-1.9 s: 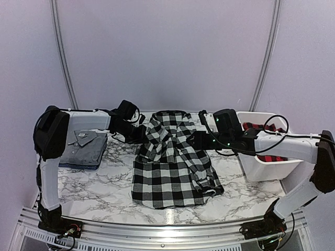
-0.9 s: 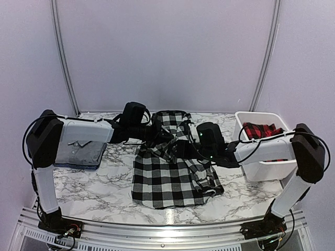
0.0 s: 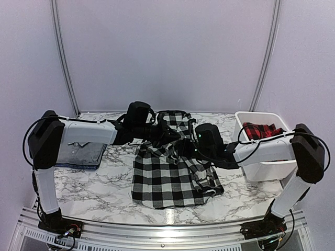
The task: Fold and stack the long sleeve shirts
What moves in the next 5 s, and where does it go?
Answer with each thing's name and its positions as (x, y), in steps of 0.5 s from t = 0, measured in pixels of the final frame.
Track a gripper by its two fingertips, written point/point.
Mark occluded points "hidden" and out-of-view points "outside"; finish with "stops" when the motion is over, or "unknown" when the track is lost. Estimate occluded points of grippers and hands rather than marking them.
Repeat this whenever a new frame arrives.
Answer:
black and white plaid shirt: (173, 165) (173, 165) (173, 163) (173, 160) (173, 159) (173, 158) (172, 158) (171, 157) (176, 156) (179, 156) (179, 157)
robot's left gripper: (179, 137)/(180, 136) (151, 136)/(156, 133) (124, 182)/(129, 181) (127, 195)/(131, 195) (130, 195)/(133, 194) (134, 196)/(138, 196) (136, 195)/(136, 195) (122, 189)/(122, 189) (153, 184)/(153, 184) (169, 191)/(169, 191) (176, 192)/(176, 192)
robot's right gripper: (177, 145)/(177, 145) (174, 132)/(174, 132) (164, 98)/(164, 98) (160, 78)/(160, 78) (159, 76)/(159, 76) (160, 76)/(160, 76) (160, 76)/(160, 76) (168, 72)/(168, 72) (177, 72)/(177, 72) (182, 73)/(182, 73) (182, 74)/(182, 74)

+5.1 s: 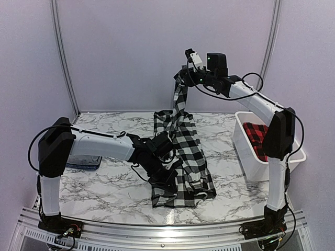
robot's left gripper: (176, 193)/(176, 193) (174, 197)/(178, 197) (169, 174)/(177, 174) (149, 157)/(155, 154) (150, 154)/(156, 151) (148, 129)/(152, 127) (159, 122)/(161, 121) (162, 122)/(163, 120) (158, 121)/(160, 119) stops
robot's right gripper: (182, 74)/(182, 74) (181, 85)/(181, 85) (170, 117)/(170, 117) (164, 153)/(164, 153) (167, 164)/(167, 164) (196, 107)/(196, 107) (210, 107)/(210, 107) (193, 112)/(194, 112) (172, 154)/(172, 153) (169, 168)/(170, 167) (163, 172)/(167, 166)

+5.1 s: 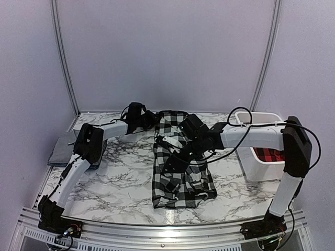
robot's left gripper: (157, 121)/(159, 118) (149, 109)/(153, 104) (156, 138)/(158, 137) (161, 177)/(162, 177) (161, 186)/(163, 186) (167, 174)/(170, 173) (165, 164)/(166, 164) (161, 162)/(163, 162) (150, 135)/(155, 133) (151, 142)/(157, 140) (156, 144)/(156, 144)
robot's right gripper: (163, 172)/(167, 166) (174, 150)/(177, 148) (173, 137)/(173, 137) (177, 141)/(178, 141) (177, 138)/(179, 138) (178, 140)/(179, 140) (182, 146)/(183, 147) (182, 145)/(185, 146) (193, 138)/(197, 139) (204, 156)/(209, 157) (202, 163)/(206, 164)

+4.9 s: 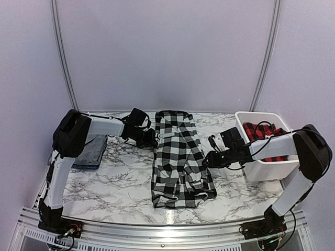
black and white plaid shirt: (181, 163) (159, 154) (156, 154) (156, 154) (155, 154) (153, 155) (151, 155) (150, 156) (150, 156) (150, 157) (152, 159)
robot's left gripper: (157, 144)/(157, 144) (140, 136)/(140, 136) (133, 135)/(139, 132) (121, 139)/(128, 136) (117, 152)/(123, 148) (122, 164)/(128, 161) (127, 165)/(131, 163) (129, 166)/(132, 164) (128, 164)/(133, 162) (125, 170)/(127, 169) (133, 188)/(135, 187)
robot's right gripper: (202, 163)/(207, 163) (195, 173)/(198, 172) (165, 169)/(171, 167) (155, 181)/(160, 178) (157, 181)/(158, 180) (149, 182)/(149, 182) (141, 181)/(141, 181) (136, 183)/(137, 183) (140, 180)/(145, 178) (159, 194)/(160, 194) (168, 191)/(170, 191)

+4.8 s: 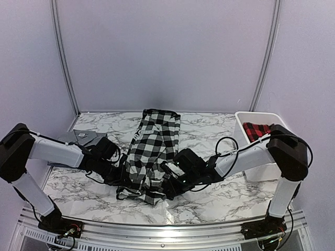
black and white plaid shirt: (152, 158) (153, 161) (153, 161) (153, 161) (153, 161) (153, 161) (154, 163) (156, 164) (156, 165) (155, 159) (154, 148)
robot's left gripper: (130, 184)/(132, 184) (131, 183)/(135, 182) (127, 199)/(129, 199) (126, 186)/(132, 184) (118, 184)/(126, 182) (124, 186)/(129, 185) (131, 191)/(137, 190) (131, 192)/(135, 191) (135, 194)/(136, 194) (138, 182)/(138, 182) (139, 140)/(139, 140)
robot's right gripper: (164, 193)/(165, 193) (169, 190)/(172, 189) (166, 199)/(168, 199) (171, 183)/(180, 181) (174, 180)/(183, 180) (173, 184)/(181, 184) (179, 183)/(187, 184) (177, 187)/(183, 188) (178, 189)/(179, 189) (175, 178)/(175, 178) (169, 144)/(169, 144)

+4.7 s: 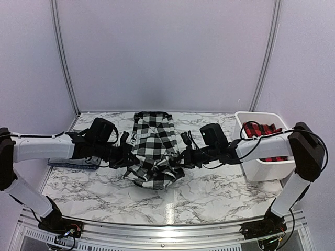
black and white plaid shirt: (154, 152) (153, 145) (153, 142) (153, 153) stops
robot's left gripper: (139, 162)/(139, 162) (137, 142)/(137, 142) (137, 157)/(137, 157) (132, 161)/(134, 158) (121, 159)/(130, 153) (126, 174)/(134, 172) (130, 173)/(133, 172) (134, 151)/(134, 151) (124, 145)/(134, 138) (126, 147)/(130, 145) (138, 146)/(139, 146)
robot's right gripper: (173, 163)/(173, 163) (170, 143)/(170, 143) (173, 154)/(173, 154) (173, 158)/(176, 159) (173, 154)/(182, 155) (177, 162)/(187, 160) (176, 165)/(180, 164) (171, 148)/(171, 148) (171, 138)/(180, 138) (167, 145)/(169, 144) (162, 145)/(164, 144)

